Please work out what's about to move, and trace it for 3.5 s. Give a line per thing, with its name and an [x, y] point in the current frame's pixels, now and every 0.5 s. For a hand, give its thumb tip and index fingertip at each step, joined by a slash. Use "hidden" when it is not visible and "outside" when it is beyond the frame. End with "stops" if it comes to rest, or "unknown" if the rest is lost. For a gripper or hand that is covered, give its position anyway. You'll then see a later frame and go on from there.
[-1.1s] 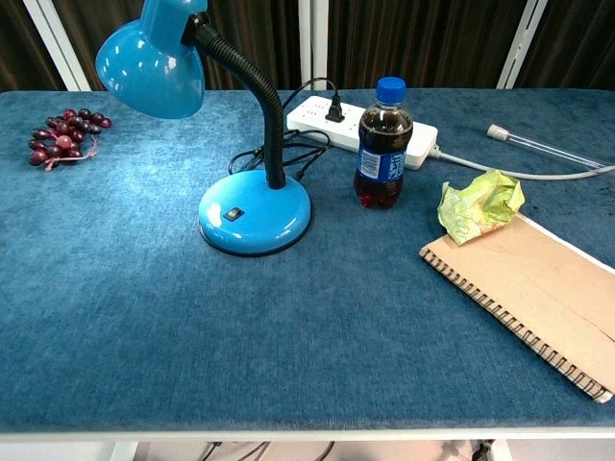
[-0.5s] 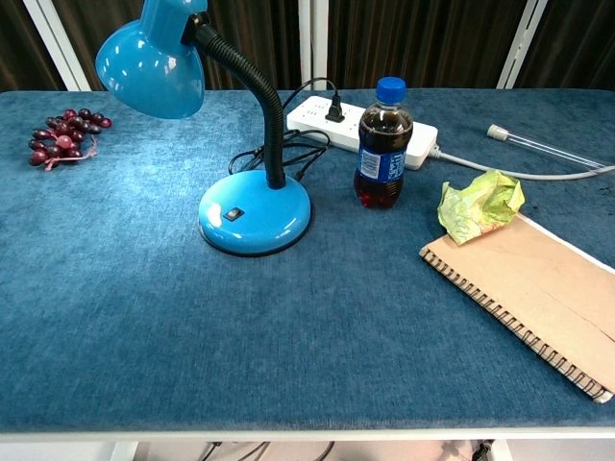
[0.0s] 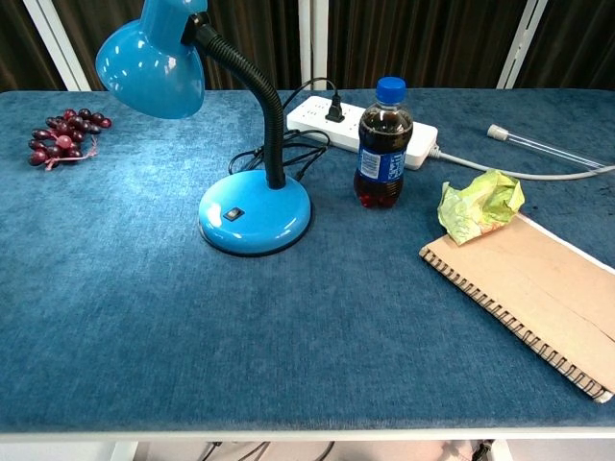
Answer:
silver and black robot hand: outside outside [186, 278]/[251, 183] [188, 287]/[251, 199] [192, 289]/[253, 201] [189, 291]/[250, 203] [199, 292]/[256, 203] [111, 260]/[172, 163]

